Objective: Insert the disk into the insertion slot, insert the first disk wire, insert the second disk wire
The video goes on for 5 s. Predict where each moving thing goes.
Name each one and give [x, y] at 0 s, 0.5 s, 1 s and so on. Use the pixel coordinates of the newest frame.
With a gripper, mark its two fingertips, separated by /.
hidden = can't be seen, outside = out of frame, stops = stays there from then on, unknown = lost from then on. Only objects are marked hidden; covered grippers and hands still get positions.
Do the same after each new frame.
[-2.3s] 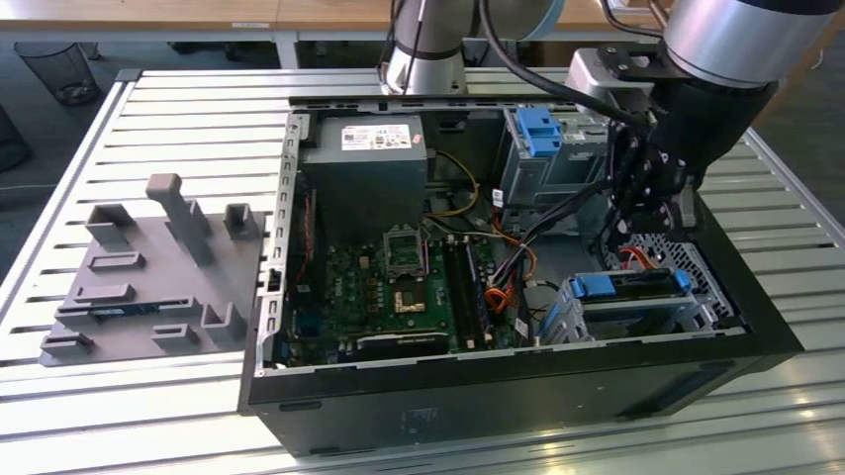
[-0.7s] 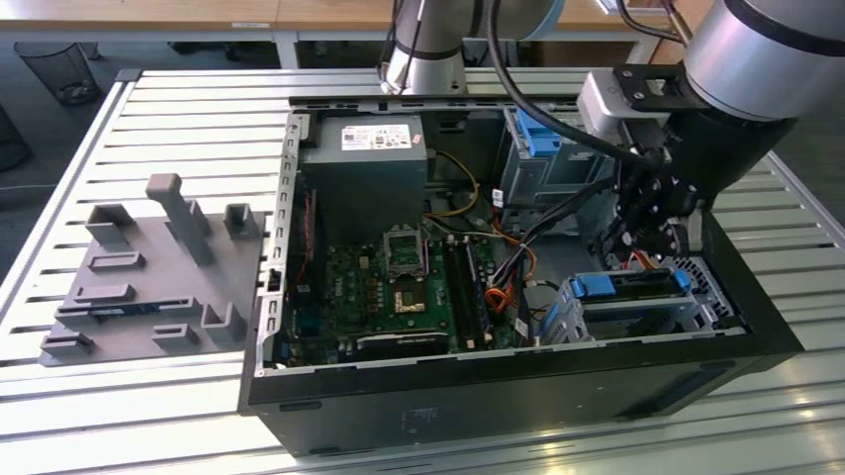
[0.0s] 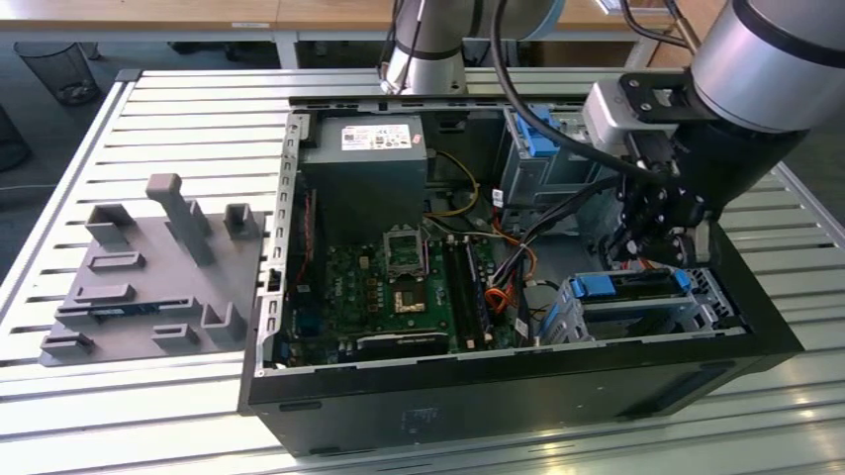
gripper: [619, 250]/[621, 255] [620, 248]/[622, 253] [624, 255]/[626, 260] [625, 259]/[627, 264] [628, 265]/[629, 270] [627, 266]/[629, 271] stops

